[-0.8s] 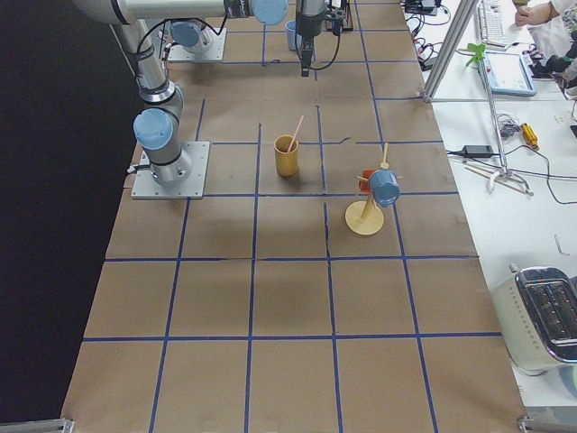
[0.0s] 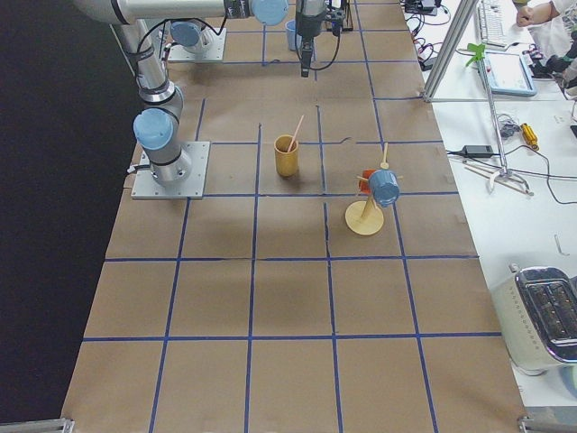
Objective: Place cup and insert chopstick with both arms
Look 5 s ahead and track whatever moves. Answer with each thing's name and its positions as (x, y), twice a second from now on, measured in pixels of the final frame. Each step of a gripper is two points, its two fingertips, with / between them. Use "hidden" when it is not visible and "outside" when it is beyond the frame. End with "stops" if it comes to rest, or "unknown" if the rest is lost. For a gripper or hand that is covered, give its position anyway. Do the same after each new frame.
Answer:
light blue cup: (295, 35) (295, 35) (295, 35) (295, 35) (295, 35) (295, 35) (295, 35) (296, 35) (302, 34) (311, 37) (314, 57)
pink chopstick: (293, 141) (293, 141) (293, 141) (293, 141) (293, 141) (293, 141) (293, 141) (293, 141) (293, 141) (293, 138) (295, 122)
left gripper: (305, 77)/(305, 73) (305, 77)/(305, 73) (305, 80)/(305, 76) (307, 91)/(308, 87) (309, 101)/(310, 97) (309, 114)/(309, 108) (308, 127)/(307, 120) (306, 132)/(305, 125) (305, 130)/(304, 126) (305, 125)/(304, 123) (311, 108)/(310, 106)
right gripper: outside outside outside outside outside outside (299, 33)/(297, 29) (300, 32)/(298, 29) (306, 31)/(304, 28) (314, 30)/(311, 27) outside

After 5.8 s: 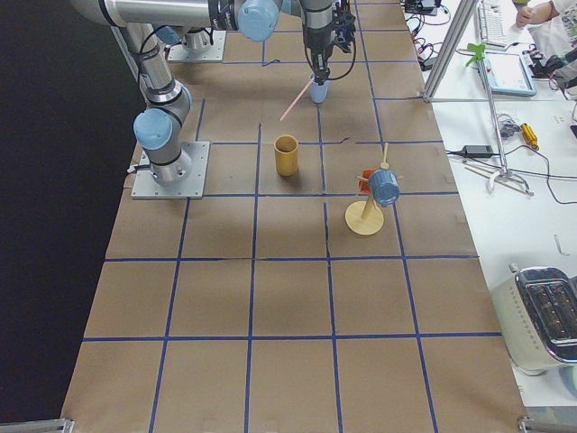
pink chopstick: (298, 98) (305, 87) (312, 76) (318, 71) (324, 70) (330, 69) (332, 72) stops
left gripper: (320, 83)/(318, 80) (327, 73)/(326, 70) (334, 62)/(333, 60) (340, 58)/(340, 55) (345, 56)/(345, 53) (350, 54)/(350, 51) (351, 57)/(351, 54) (346, 63)/(346, 59) (333, 70)/(334, 66) (321, 77)/(322, 73) (315, 79)/(315, 75)

